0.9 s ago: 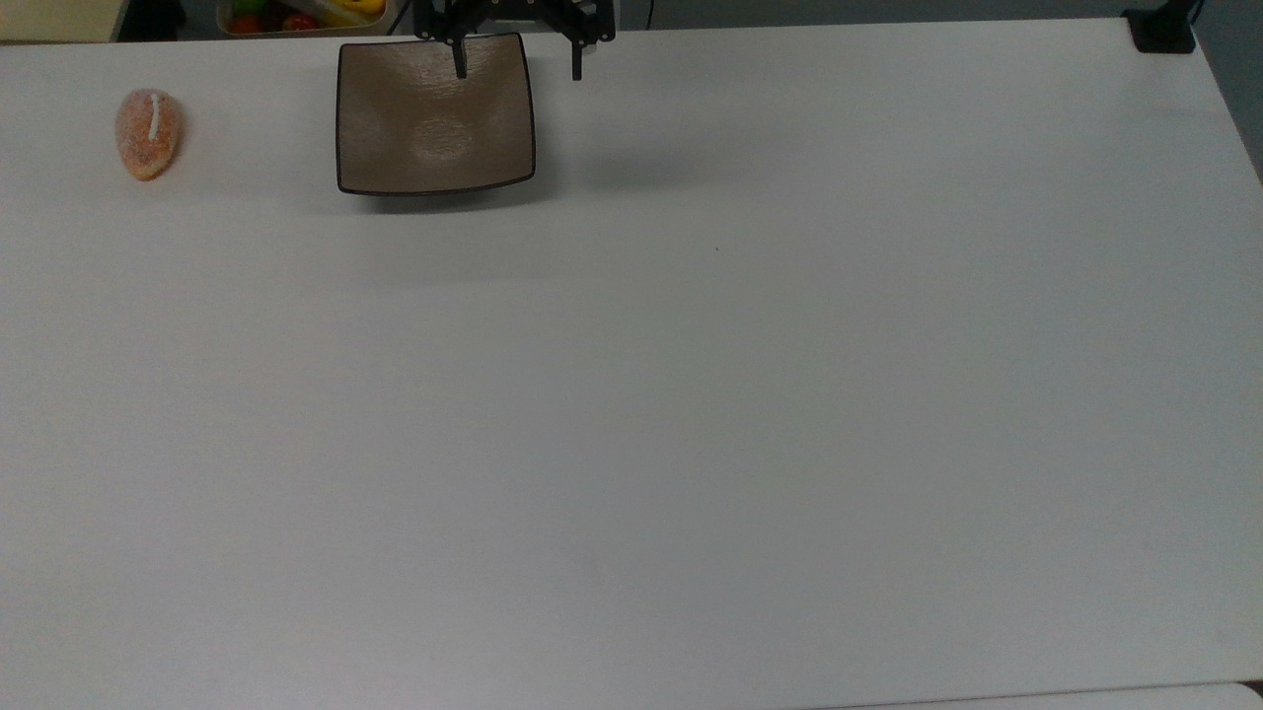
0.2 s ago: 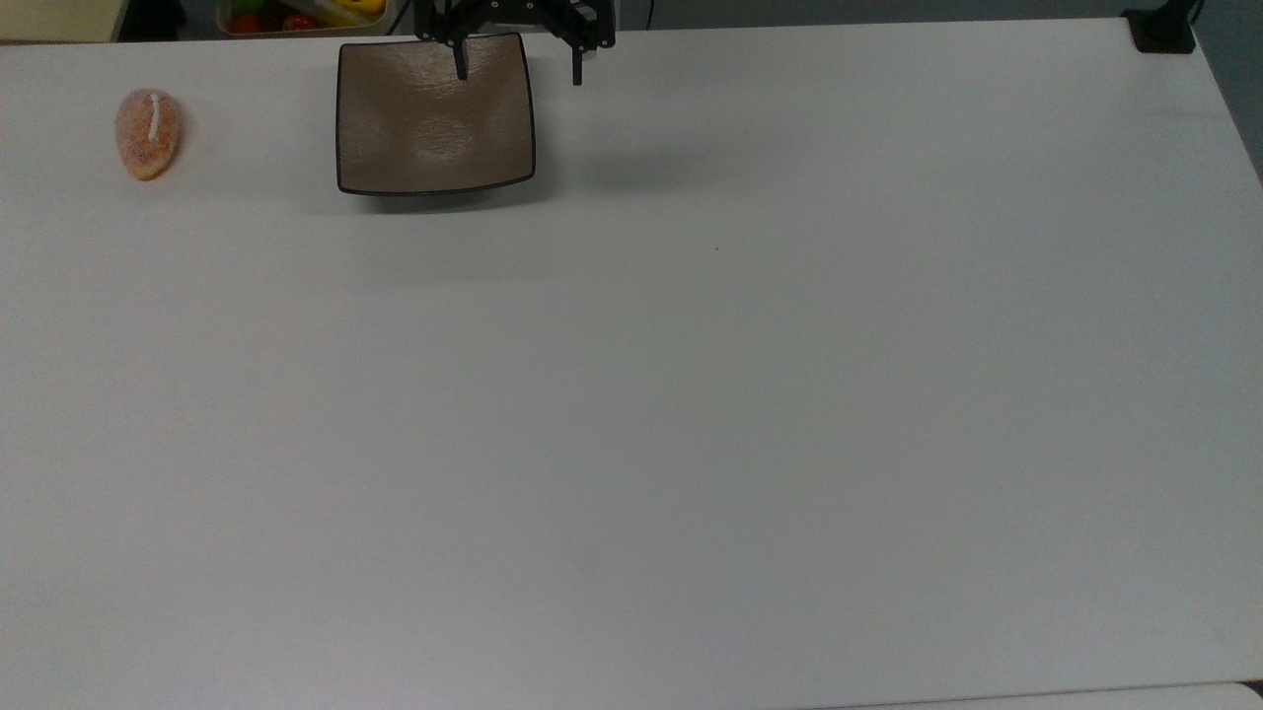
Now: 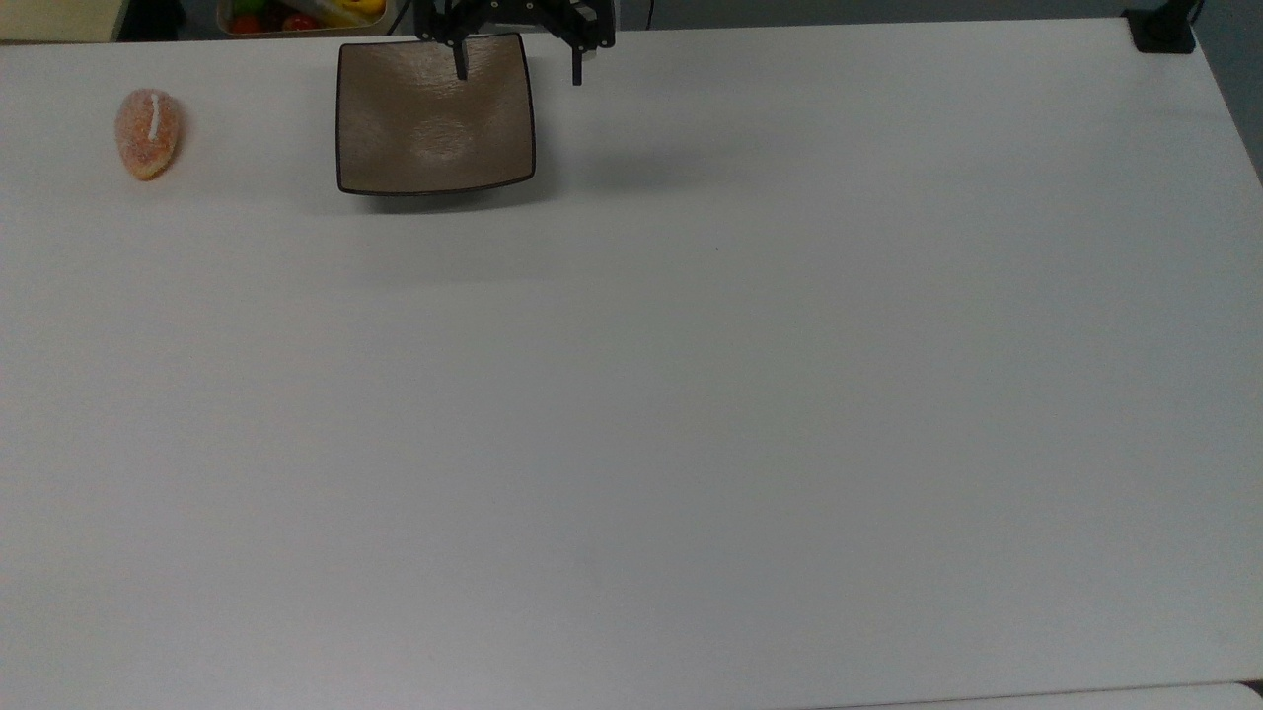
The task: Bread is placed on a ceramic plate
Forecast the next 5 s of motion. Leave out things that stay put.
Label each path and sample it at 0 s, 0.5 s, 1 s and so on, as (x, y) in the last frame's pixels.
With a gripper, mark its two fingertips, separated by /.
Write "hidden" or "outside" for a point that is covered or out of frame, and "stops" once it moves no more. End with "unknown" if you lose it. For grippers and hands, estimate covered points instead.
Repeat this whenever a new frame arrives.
oval bread roll: (148, 134) (148, 134) (148, 134) (148, 134) (148, 134) (148, 134) (145, 134) (140, 136) (144, 106) (235, 108) (337, 108)
gripper: (467, 68)/(567, 70) (394, 63)/(495, 72) (205, 58)/(307, 69) (92, 56)/(189, 64) (112, 89)/(198, 94) (104, 109)/(187, 116) (113, 117)/(177, 123) (126, 122)/(161, 126) (122, 94)/(159, 97) (220, 99)/(260, 98) (319, 92)/(359, 87)

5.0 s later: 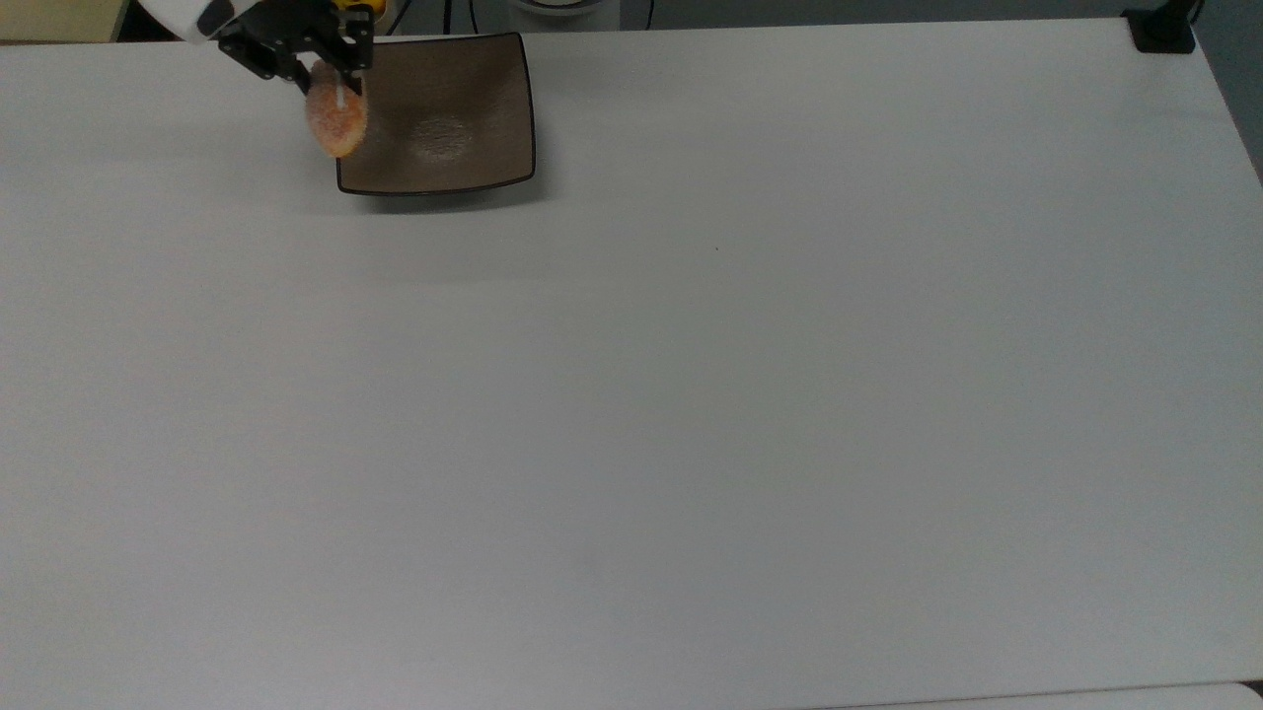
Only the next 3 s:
oval bread roll: (335, 108) (412, 104) (442, 120) (452, 124) stops
gripper: (318, 92)/(357, 87) (389, 89)/(428, 81) (389, 103)/(465, 87) (373, 104)/(455, 94) (349, 56)/(444, 52) (411, 43)/(516, 51) (430, 46)/(535, 51)

